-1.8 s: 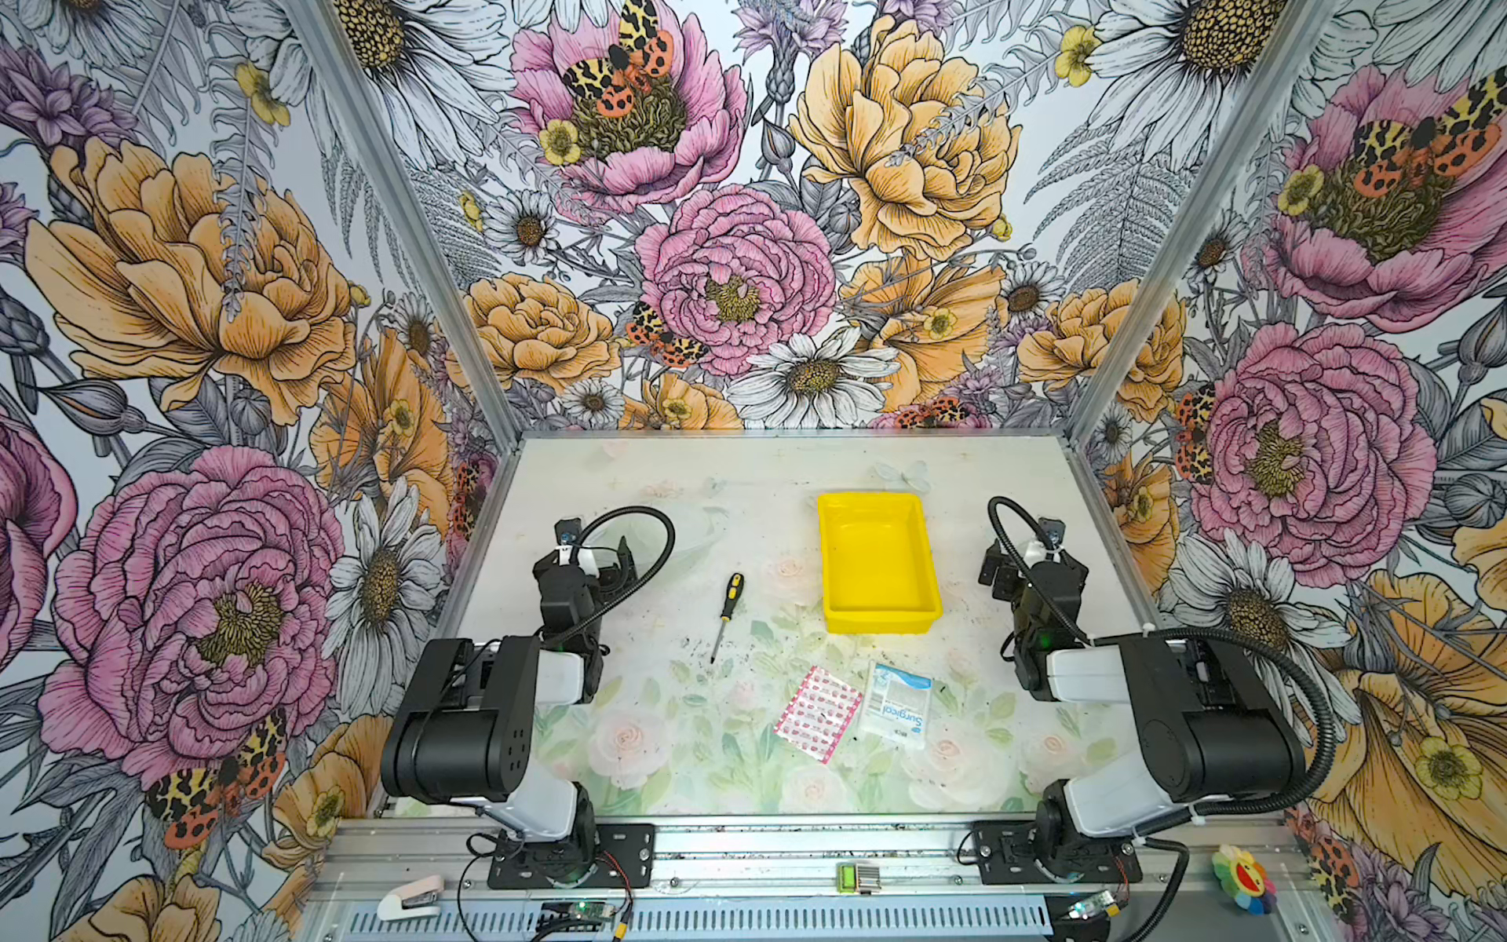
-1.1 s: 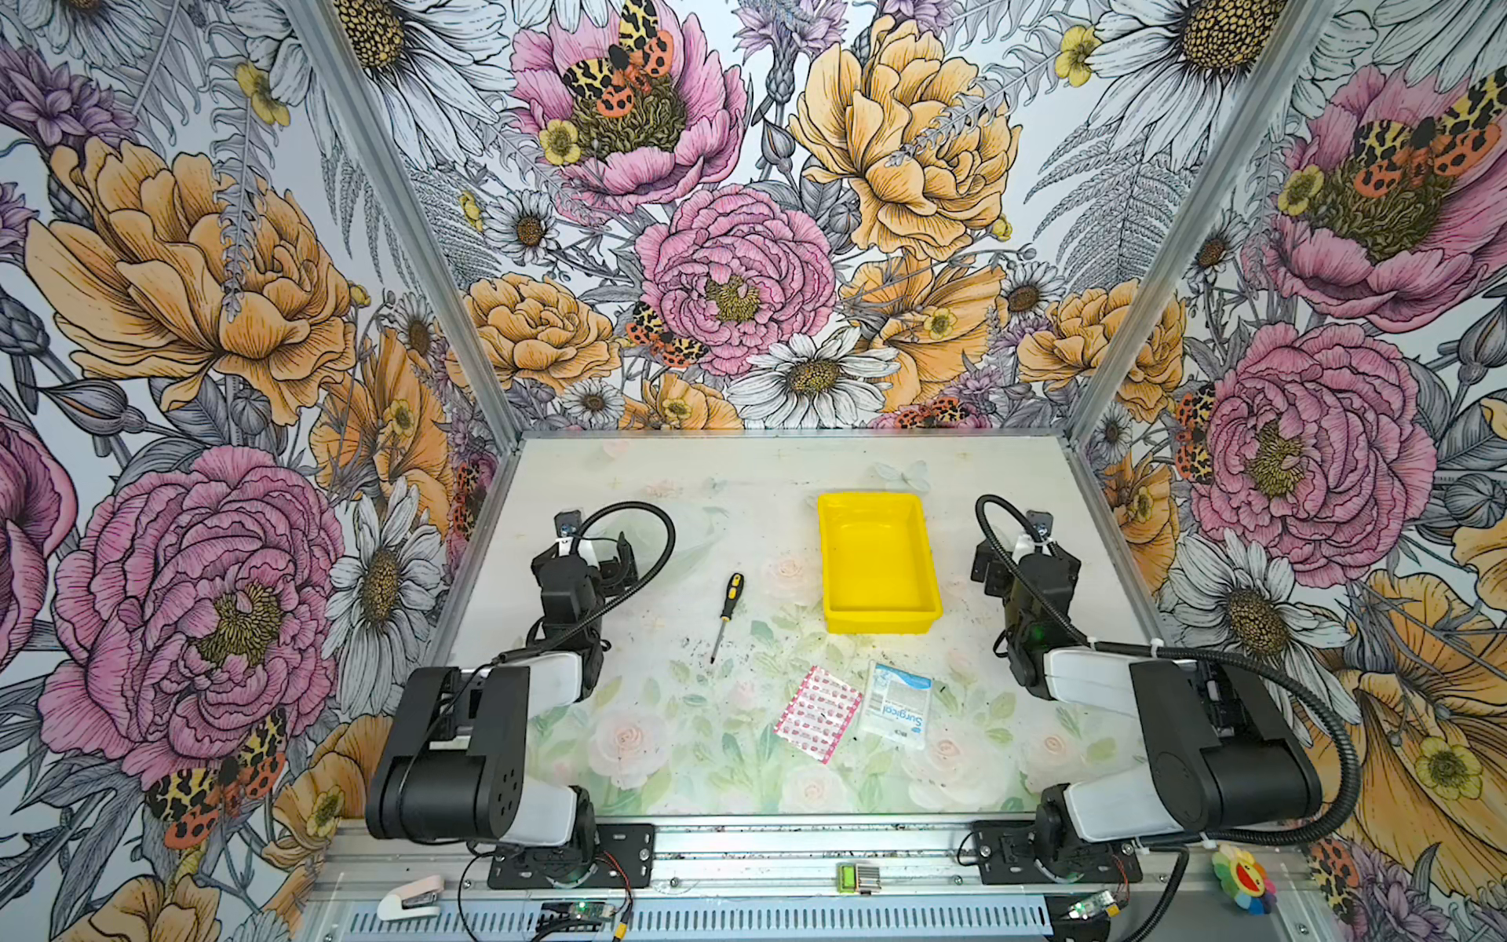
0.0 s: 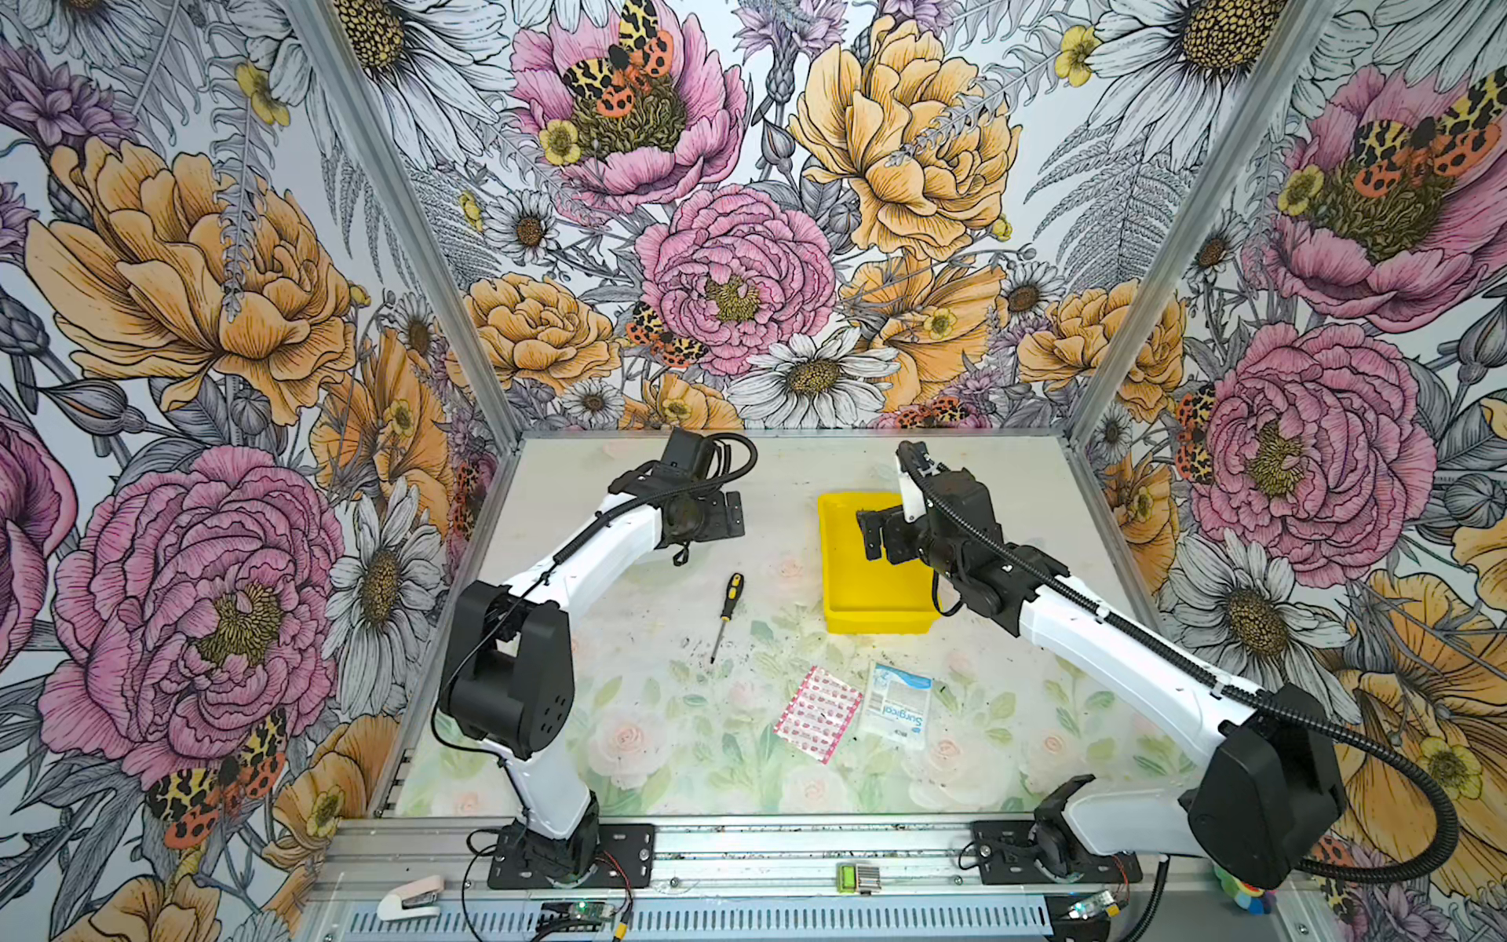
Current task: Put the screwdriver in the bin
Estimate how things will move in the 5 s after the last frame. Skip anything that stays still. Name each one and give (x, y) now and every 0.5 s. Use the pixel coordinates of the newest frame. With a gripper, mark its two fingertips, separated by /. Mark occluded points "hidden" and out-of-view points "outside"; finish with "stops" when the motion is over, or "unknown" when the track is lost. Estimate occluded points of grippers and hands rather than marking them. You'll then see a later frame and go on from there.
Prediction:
black and yellow screwdriver: (728, 610) (728, 610) (728, 610) (732, 612) (742, 590) (779, 537) (838, 537) (852, 542) (854, 555) (856, 565) (857, 568)
left gripper: (704, 516)/(739, 513) (699, 582)/(751, 575) (713, 586)/(749, 584) (725, 589)/(744, 589) (730, 567)/(749, 567) (768, 516)/(787, 516) (829, 516)/(848, 516) (843, 520)/(859, 518) (845, 536)/(861, 533) (848, 549)/(865, 546) (850, 553)/(867, 551)
right gripper: (867, 553)/(862, 516) (855, 636)/(819, 598) (852, 650)/(812, 612) (852, 650)/(812, 612) (872, 637)/(837, 595) (909, 610)/(881, 565) (935, 605)/(911, 556) (942, 622)/(921, 572) (942, 628)/(921, 581) stops

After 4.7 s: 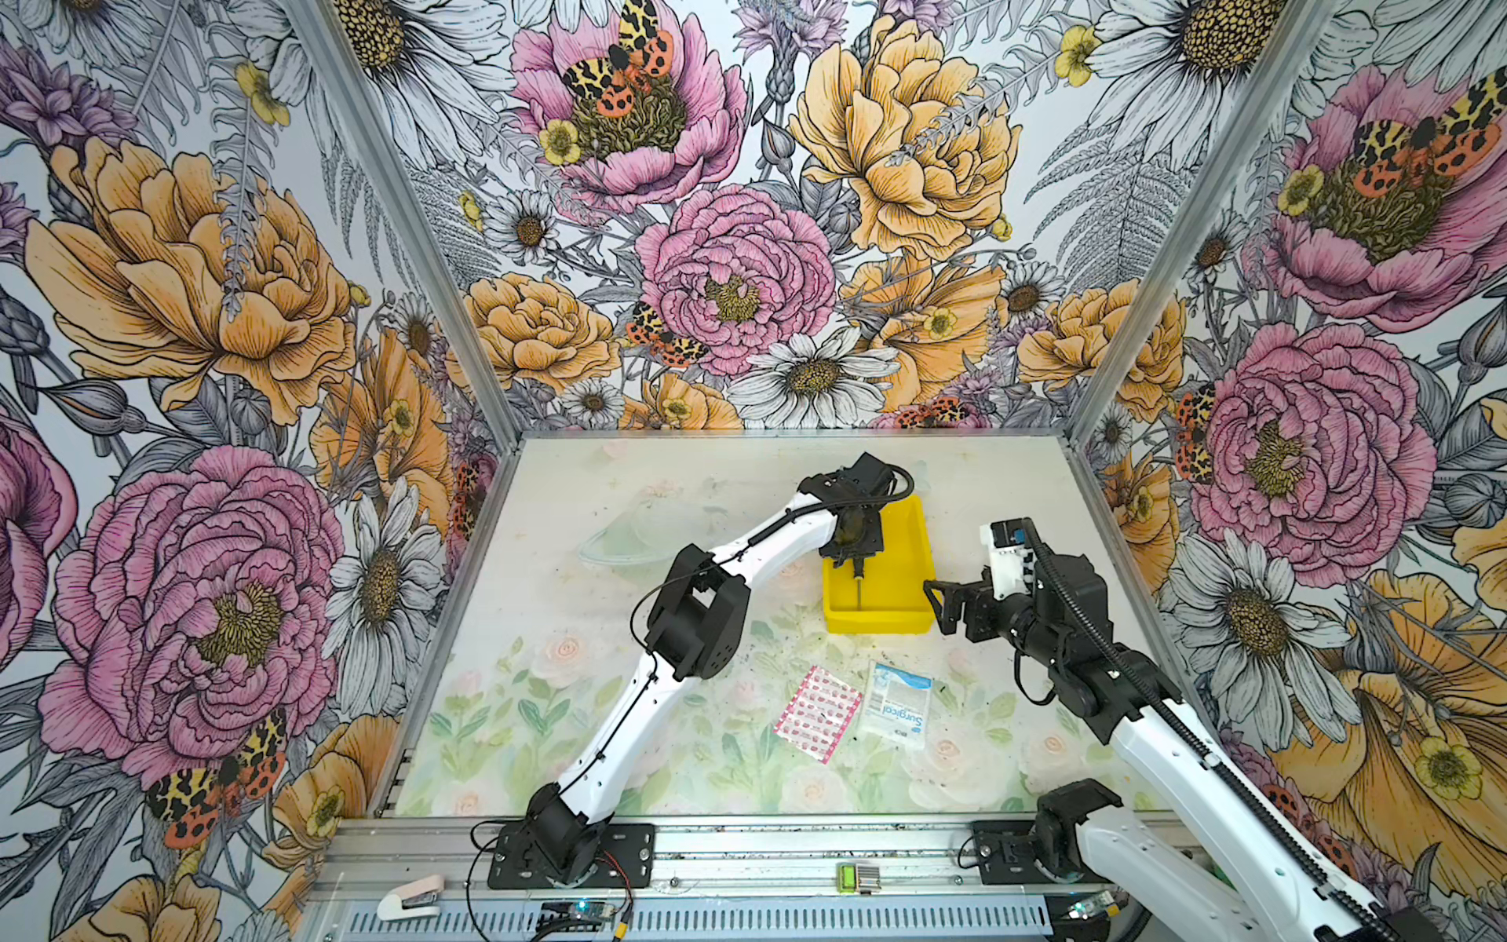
left gripper: (850, 553)/(867, 551) (849, 554)/(868, 551) (841, 554)/(875, 549) (830, 543)/(875, 536) (787, 528)/(831, 525) (656, 558)/(700, 562) (576, 558)/(626, 560) (564, 555)/(616, 556) (562, 544)/(611, 546) (569, 541)/(618, 543) (577, 537)/(624, 537)
right gripper: (947, 631)/(923, 582) (947, 633)/(926, 584) (949, 633)/(929, 581) (953, 628)/(935, 577) (959, 617)/(951, 567) (968, 616)/(977, 575) (987, 616)/(1005, 582) (982, 584)/(1016, 566) (990, 547)/(1030, 543) stops

